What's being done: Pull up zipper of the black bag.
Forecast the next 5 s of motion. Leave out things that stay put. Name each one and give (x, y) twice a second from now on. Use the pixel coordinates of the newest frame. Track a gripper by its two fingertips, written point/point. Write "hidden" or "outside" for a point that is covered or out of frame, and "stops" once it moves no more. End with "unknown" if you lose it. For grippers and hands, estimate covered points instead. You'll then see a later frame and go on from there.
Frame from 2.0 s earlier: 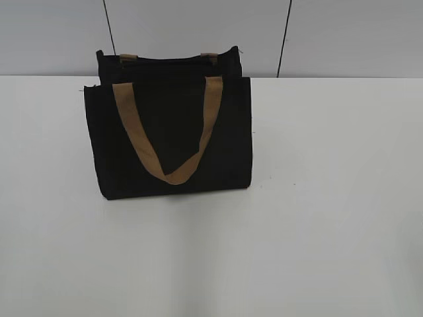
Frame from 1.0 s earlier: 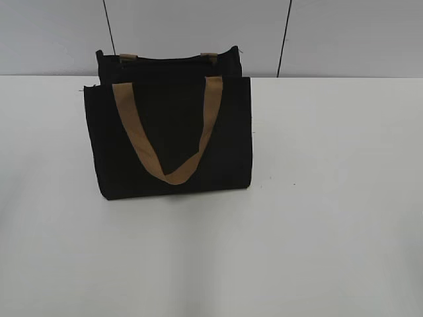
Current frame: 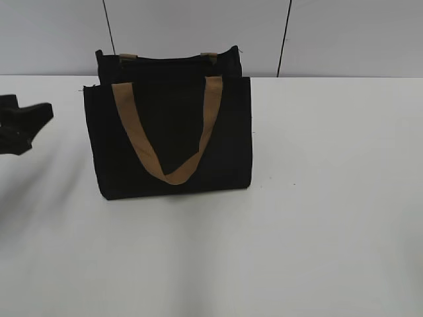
robot's left gripper: (21, 100)/(51, 107) (60, 127)/(82, 136) (96, 132)/(110, 146) (107, 127)/(120, 141) (122, 126)/(128, 132) (121, 125)/(122, 125) (99, 89)/(100, 90) (80, 38)/(81, 39) (72, 18)/(73, 19) stops

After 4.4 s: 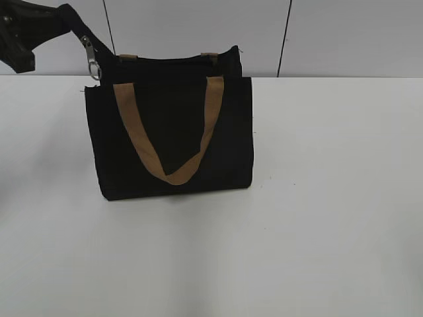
robot's left gripper: (73, 18)/(74, 19) (73, 18)/(74, 19) (73, 18)/(74, 19) (73, 18)/(74, 19) (71, 13)/(72, 14) (68, 11)/(69, 12) (68, 10)/(69, 11) stops
robot's right gripper: outside outside outside outside (297, 47)/(320, 35) (138, 48)/(162, 38) (75, 67)/(100, 57) (78, 76)/(102, 66) (85, 70)/(101, 64) (93, 67)/(93, 67) (93, 57)/(93, 57)

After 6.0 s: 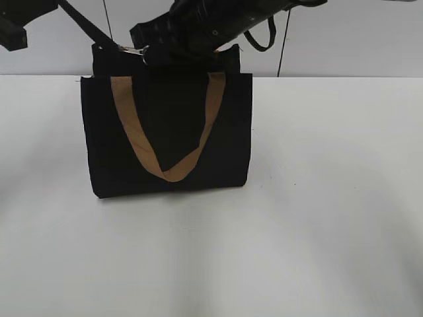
robot's left gripper: outside outside outside outside (50, 10)/(52, 11) (24, 36)/(40, 50) outside/(2, 48) outside outside outside outside
robot's right gripper: (152, 61)/(152, 61) (184, 62)/(184, 62) (214, 51)/(214, 51) (233, 50)/(233, 50) (228, 50)/(235, 50) (227, 25)/(247, 23) (245, 31)/(264, 26) (262, 32)/(282, 24) (347, 62)/(371, 57) (412, 111)/outside outside

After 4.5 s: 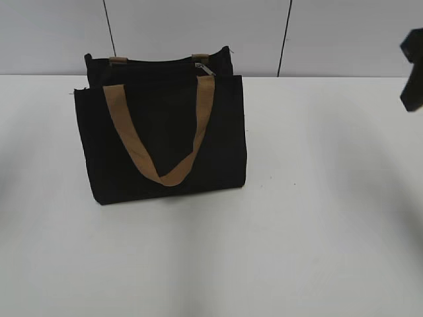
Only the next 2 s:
robot's right gripper: (409, 105)/outside outside outside stops

